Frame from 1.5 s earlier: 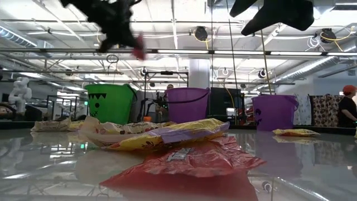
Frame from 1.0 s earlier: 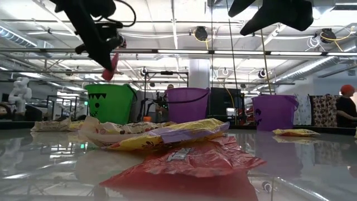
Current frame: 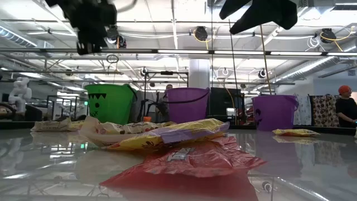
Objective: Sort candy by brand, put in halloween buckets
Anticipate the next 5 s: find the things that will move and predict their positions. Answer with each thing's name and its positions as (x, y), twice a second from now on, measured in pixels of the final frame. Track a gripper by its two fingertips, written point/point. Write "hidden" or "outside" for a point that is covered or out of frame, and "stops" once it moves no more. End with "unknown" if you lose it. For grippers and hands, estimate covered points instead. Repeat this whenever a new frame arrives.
robot's left gripper: (105, 46)/(105, 37) outside outside outside outside outside outside outside outside outside outside
robot's right gripper: (220, 20)/(230, 34) (201, 32)/(212, 46) (201, 28)/(210, 44) (202, 27)/(211, 44) (204, 26)/(212, 44) (204, 26)/(212, 44) (203, 27)/(212, 45) (204, 25)/(213, 44) (205, 25)/(214, 44) (203, 27)/(213, 45) (200, 30)/(210, 47)

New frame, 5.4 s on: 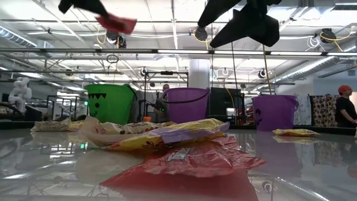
red candy packet: (117, 24) (117, 60) hidden hidden hidden hidden hidden hidden hidden hidden hidden
red Twizzlers packet: (190, 160) (190, 160) (190, 160) (190, 160) (190, 160) (190, 160) (202, 158) (224, 154) (250, 152) (266, 154) (266, 151)
yellow and purple candy packet: (170, 135) (170, 135) (170, 135) (170, 135) (170, 135) (170, 135) (169, 137) (168, 139) (169, 142) (176, 143) (177, 143)
robot's left gripper: (108, 17)/(108, 17) (109, 54)/(109, 54) (106, 65)/(111, 65) (127, 59)/(134, 52) (130, 25)/(115, 8) (133, 81)/(117, 76) (133, 81)/(117, 78) (130, 84)/(114, 81) (142, 75)/(130, 72) (162, 58)/(154, 52) (163, 56)/(156, 50)
robot's right gripper: (201, 27)/(211, 46) (204, 14)/(213, 38) outside/(246, 27) (226, 19)/(237, 40) (213, 26)/(225, 45) (259, 7)/(233, 51) (226, 120)/(193, 128) outside (264, 119)/(264, 119) (251, 21)/(251, 21) (279, 110)/(258, 116)

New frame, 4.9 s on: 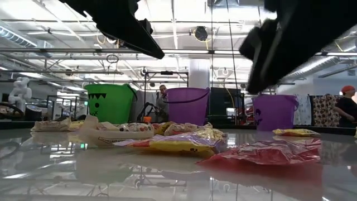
red Twizzlers packet: (265, 154) (268, 140) (271, 126) (190, 55) (180, 55) (180, 56) (174, 60) (155, 64) (127, 64) (120, 73) hidden
yellow and purple candy packet: (176, 143) (183, 142) (191, 142) stops
robot's left gripper: (163, 56)/(156, 50) (160, 60)/(153, 54) (163, 56)/(158, 39) (180, 41)/(182, 13) (174, 56)/(177, 26) (184, 68)/(187, 38) (187, 56)/(187, 53) (156, 62)/(156, 62) (131, 60)/(131, 59) (121, 73)/(121, 73) (118, 82)/(121, 82)
robot's right gripper: (270, 90)/(254, 99) (311, 172)/(286, 162) (301, 110)/(300, 110) (217, 58)/(217, 58) (208, 57)/(208, 57) (204, 59)/(204, 59) (203, 57)/(203, 59) (231, 67)/(228, 73) (212, 59)/(213, 68) (209, 58)/(215, 70) (208, 57)/(216, 71)

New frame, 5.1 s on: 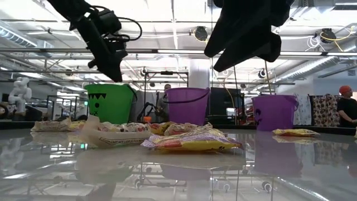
red candy packet: hidden hidden hidden hidden hidden hidden hidden (129, 71) (104, 76) (103, 83) hidden
robot's left gripper: (118, 81)/(121, 81) (144, 51)/(143, 41) (167, 66)/(161, 59) (194, 117)/(189, 116) (198, 139)/(194, 141) (190, 131)/(190, 131) (193, 21)/(193, 21) (129, 57)/(129, 57) (107, 68)/(107, 68) (106, 77)/(107, 77) (107, 78)/(114, 76)
robot's right gripper: (209, 58)/(216, 71) (211, 59)/(218, 72) (214, 62)/(221, 74) (212, 59)/(220, 73) (222, 58)/(229, 74) (222, 58)/(229, 74) (220, 59)/(226, 73) (203, 61)/(212, 72) (191, 67)/(204, 78) (219, 68)/(227, 72) (221, 95)/(223, 97)

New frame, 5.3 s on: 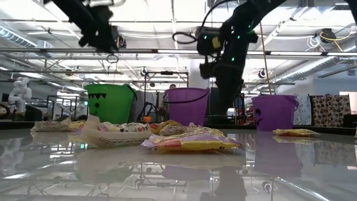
yellow candy packet: (203, 132) (203, 132) (185, 111) (173, 71) (185, 74) hidden hidden hidden hidden hidden hidden
robot's left gripper: (114, 54)/(118, 50) (121, 39)/(123, 32) (119, 45)/(121, 37) (111, 55)/(112, 47) (90, 72)/(93, 67) (90, 72)/(92, 67) (91, 71)/(93, 67) (99, 66)/(99, 62) (109, 56)/(107, 50) (112, 54)/(110, 48) (124, 50)/(125, 43)
robot's right gripper: (221, 115)/(222, 116) (210, 136)/(214, 137) (192, 110)/(193, 110) (178, 65)/(178, 65) (191, 76)/(193, 76) (190, 76)/(194, 76) (173, 49)/(173, 57) (271, 45)/(272, 59) outside outside outside

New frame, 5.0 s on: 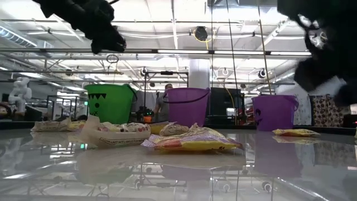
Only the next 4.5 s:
yellow candy packet: hidden hidden (187, 52) (189, 77) hidden hidden hidden hidden hidden hidden
yellow candy packet: (296, 133) (296, 133) (296, 133) (296, 133) (296, 133) (296, 133) (296, 133) (296, 133) (294, 132) (255, 106)
robot's left gripper: (124, 50)/(125, 43) (132, 56)/(133, 49) (133, 57)/(135, 48) (84, 87)/(88, 83) (72, 90)/(76, 87) (86, 87)/(88, 85) (99, 83)/(101, 81) (105, 80)/(108, 78) stops
robot's right gripper: outside (222, 55)/(222, 55) (195, 51)/(195, 51) (195, 73)/(195, 73) (195, 74)/(196, 75) (176, 57)/(178, 60) (260, 101)/(261, 102) (272, 127)/(280, 125) (273, 139)/(280, 138) (242, 113)/(243, 113)

